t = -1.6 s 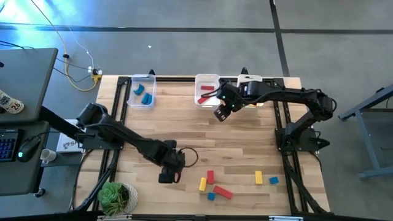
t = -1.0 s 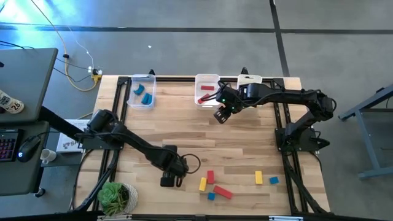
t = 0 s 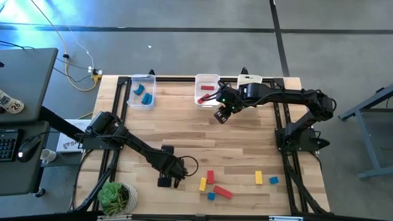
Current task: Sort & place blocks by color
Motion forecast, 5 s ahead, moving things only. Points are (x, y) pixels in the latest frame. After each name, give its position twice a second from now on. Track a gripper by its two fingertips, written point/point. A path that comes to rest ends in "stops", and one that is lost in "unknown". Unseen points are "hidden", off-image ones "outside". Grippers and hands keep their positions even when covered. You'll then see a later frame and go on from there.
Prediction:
robot's left gripper: (167, 164)/(167, 171) (168, 166)/(167, 169) (172, 158)/(172, 160) (180, 143)/(180, 146) (186, 131)/(186, 134) (193, 122)/(193, 125) (200, 118)/(200, 121) (204, 113)/(204, 117) (207, 111)/(207, 114) (206, 107)/(207, 112) (204, 100)/(206, 107)
robot's right gripper: (221, 112)/(226, 108) (221, 112)/(226, 108) (221, 114)/(226, 109) (220, 116)/(225, 111) (217, 117)/(221, 113) (212, 117)/(217, 114) (206, 116)/(211, 113) (206, 115)/(211, 113) (209, 114)/(213, 113) (210, 112)/(212, 112) (214, 104)/(215, 104)

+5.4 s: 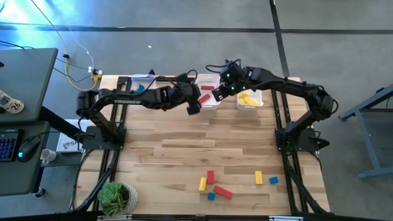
slim red block: hidden hidden (209, 85) hidden hidden (212, 99) hidden (212, 99) stops
robot's left gripper: (197, 85)/(200, 94) (190, 73)/(194, 82) (179, 61)/(185, 69) (176, 71)/(182, 77) (177, 75)/(182, 81) (174, 80)/(179, 86) (173, 84)/(178, 90) (175, 86)/(179, 93) (177, 91)/(181, 98) (178, 94)/(183, 101) (177, 95)/(182, 101)
robot's right gripper: (218, 93)/(219, 92) (215, 82)/(216, 82) (209, 91)/(210, 91) (210, 95)/(210, 94) (210, 94)/(213, 92) (207, 98)/(211, 96) (206, 103)/(210, 101) (215, 133)/(220, 130) (233, 148)/(238, 144) (249, 157)/(254, 152) (261, 157)/(267, 152)

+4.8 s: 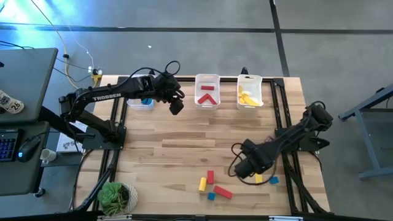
robot's right gripper: (257, 158)/(262, 153) (265, 159)/(271, 157) (256, 171)/(262, 170) (258, 173)/(264, 172) (257, 178)/(263, 177) (256, 179)/(262, 178) (257, 180)/(262, 180) (251, 179)/(253, 179) (233, 148)/(234, 148) (231, 114)/(233, 114) (235, 89)/(236, 88)

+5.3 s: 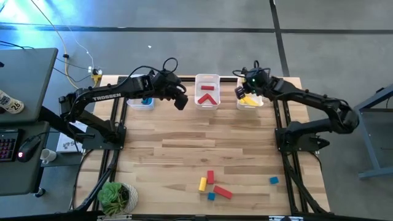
yellow rectangular block: (246, 82) hidden hidden hidden (255, 96) hidden hidden (255, 96) stops
robot's left gripper: (181, 91)/(187, 96) (180, 91)/(187, 95) (182, 90)/(188, 94) (182, 90)/(188, 94) (182, 89)/(187, 95) (179, 92)/(184, 97) (179, 96)/(183, 102) (176, 101)/(180, 108) (176, 112)/(180, 119) (166, 123)/(170, 130) (166, 128)/(170, 136)
robot's right gripper: (243, 83)/(244, 83) (252, 90)/(253, 89) (250, 96)/(251, 95) (249, 96)/(253, 95) (246, 92)/(250, 91) (236, 104)/(240, 103) (223, 123)/(227, 121) (208, 137)/(211, 133) (204, 152)/(205, 147) (206, 156)/(206, 150) (209, 169)/(210, 163)

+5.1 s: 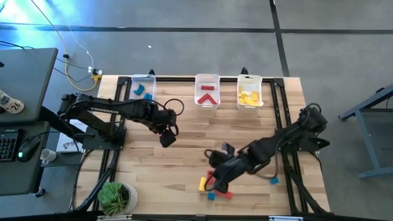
robot's left gripper: (166, 129)/(170, 136) (166, 129)/(170, 136) (166, 129)/(170, 136) (166, 129)/(170, 136) (166, 128)/(170, 135) (166, 128)/(170, 135) (166, 128)/(170, 135) (166, 128)/(171, 135) (168, 127)/(173, 133) (177, 119)/(182, 124) (180, 112)/(185, 116)
robot's right gripper: (211, 174)/(212, 167) (217, 183)/(219, 178) (220, 189)/(222, 182) (221, 193)/(225, 184) (224, 196)/(227, 188) (225, 195)/(228, 189) (227, 194)/(229, 190) (231, 191)/(233, 187) (224, 179)/(227, 175) (216, 160)/(218, 156) (212, 144)/(214, 141)

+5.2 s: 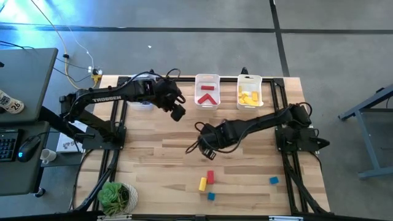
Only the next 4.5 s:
long red block: hidden hidden hidden (201, 117) hidden hidden hidden (199, 114) (196, 108) (195, 103)
robot's left gripper: (179, 109)/(184, 113) (181, 107)/(185, 110) (184, 107)/(189, 109) (189, 113)/(194, 115) (190, 114)/(194, 116) (193, 113)/(195, 114) (194, 112)/(194, 113) (192, 110)/(193, 111) (188, 107)/(189, 108) (188, 96)/(189, 96)
robot's right gripper: (212, 141)/(214, 137) (211, 132)/(213, 128) (207, 124)/(209, 120) (202, 121)/(203, 117) (196, 120)/(197, 116) (196, 118)/(198, 114) (196, 116)/(198, 111) (195, 117)/(200, 108) (199, 114)/(204, 105) (202, 104)/(209, 96)

